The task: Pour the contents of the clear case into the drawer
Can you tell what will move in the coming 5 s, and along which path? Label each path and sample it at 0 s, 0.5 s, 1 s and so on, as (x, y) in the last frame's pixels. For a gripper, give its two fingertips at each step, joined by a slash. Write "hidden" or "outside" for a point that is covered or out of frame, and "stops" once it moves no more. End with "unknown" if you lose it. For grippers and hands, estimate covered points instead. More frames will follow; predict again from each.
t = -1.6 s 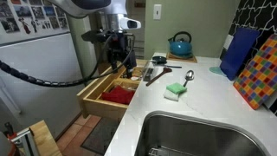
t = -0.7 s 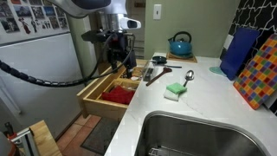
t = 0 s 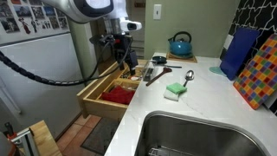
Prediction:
clear plastic case: (149, 71) (149, 71) (149, 71) (149, 71) (149, 71) (150, 70) (147, 69) (144, 69) (142, 68) (140, 67) (136, 66)
gripper: (133, 75)/(123, 70) (144, 74)/(138, 67) (146, 74)/(142, 67) (149, 77)/(145, 68) (151, 80)/(149, 74) (151, 78)/(150, 76) (151, 73)/(150, 72) (147, 68)/(146, 67) (145, 68)/(144, 68) (148, 66)/(147, 67) (143, 56)/(142, 57)

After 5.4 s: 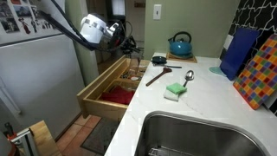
clear plastic case: (135, 63) (138, 60) (139, 60) (140, 57) (143, 52) (147, 55) (145, 60) (144, 60) (146, 63) (148, 66) (150, 69)
gripper: (140, 50)/(139, 51) (139, 44)/(139, 46) (138, 46)/(138, 47) (139, 40)/(139, 41) (147, 36)/(146, 38) (154, 41)/(154, 42) (153, 51)/(152, 52) (152, 58)/(151, 58) (151, 65)/(150, 65) (149, 70)/(149, 70) (150, 73)/(150, 73)

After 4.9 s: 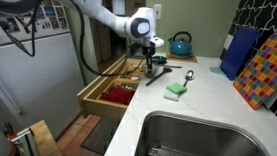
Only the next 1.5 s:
gripper: (150, 73)/(150, 73) (152, 76)/(151, 73) (152, 66)/(152, 61) (151, 50)/(147, 48)

